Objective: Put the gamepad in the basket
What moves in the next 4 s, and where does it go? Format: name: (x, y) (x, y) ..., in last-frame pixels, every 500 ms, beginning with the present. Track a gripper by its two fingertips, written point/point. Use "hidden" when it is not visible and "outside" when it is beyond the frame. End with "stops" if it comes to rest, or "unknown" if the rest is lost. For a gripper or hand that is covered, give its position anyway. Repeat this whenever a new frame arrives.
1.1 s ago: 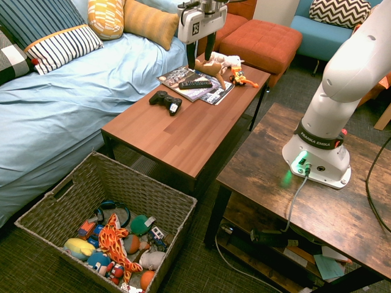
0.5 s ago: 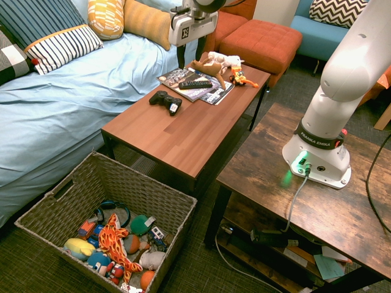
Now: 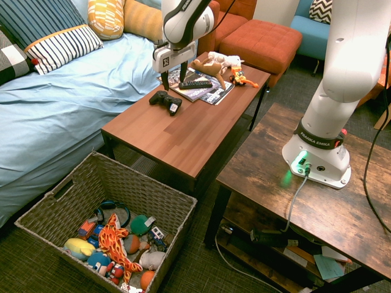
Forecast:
black gamepad: (166, 101) (166, 101) (166, 101) (166, 101) (166, 98) (141, 109) (122, 136) (115, 171) (112, 208)
gripper: (181, 80)/(168, 87) (175, 94)/(162, 101) (175, 99)/(162, 106) (176, 100)/(163, 107) (173, 98)/(165, 103) (154, 97)/(145, 103) (129, 130)/(120, 140) (117, 178)/(109, 189) (121, 215)/(113, 226)

